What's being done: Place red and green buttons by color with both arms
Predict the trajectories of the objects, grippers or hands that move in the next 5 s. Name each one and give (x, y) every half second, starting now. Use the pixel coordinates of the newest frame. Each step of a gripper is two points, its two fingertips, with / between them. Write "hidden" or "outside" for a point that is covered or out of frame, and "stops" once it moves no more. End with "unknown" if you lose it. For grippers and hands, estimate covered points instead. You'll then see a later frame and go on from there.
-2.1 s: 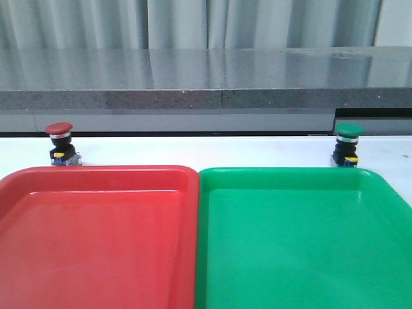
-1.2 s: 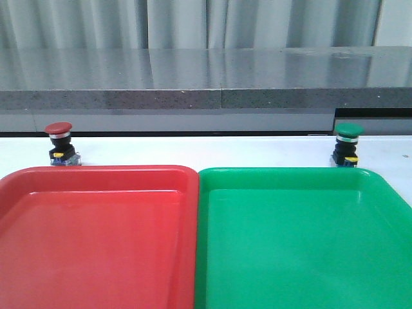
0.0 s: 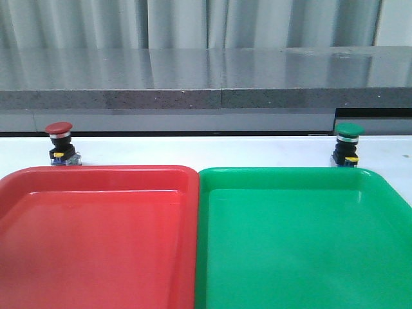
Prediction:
red push button: (62, 144) (62, 144) (62, 144) (61, 140) (60, 135) (56, 140) (48, 158) (66, 209) stops
robot's left gripper: outside (38, 115)/(75, 113) (76, 155)/(108, 153) (81, 161)/(106, 160) (83, 162)/(102, 160) (72, 123)/(94, 120) (67, 157)/(94, 152) (85, 228)/(114, 222) (78, 225)/(125, 216) (63, 135)/(82, 130) outside

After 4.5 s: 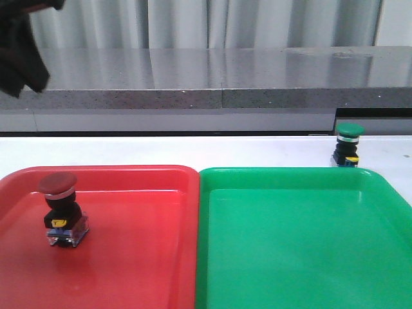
robot's left gripper: (63, 135)/(82, 130) outside outside outside stops
robot's right gripper: outside outside outside outside outside outside outside outside outside outside (356, 102)/(391, 104)

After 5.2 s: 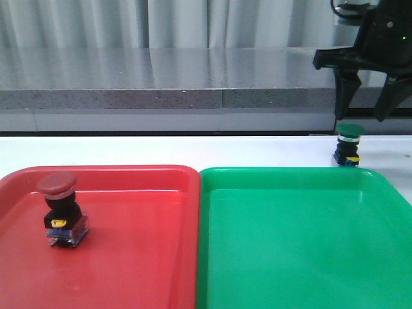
green push button: (347, 146) (347, 145) (347, 132) (339, 101) (298, 170) (292, 200) (294, 212) stops
robot's right gripper: (340, 119)/(373, 121) (329, 146)/(361, 149) (332, 133)/(356, 135) (319, 83)/(346, 85) (270, 162)/(302, 165) (274, 205)/(306, 207) (270, 168)/(315, 171) outside outside stops

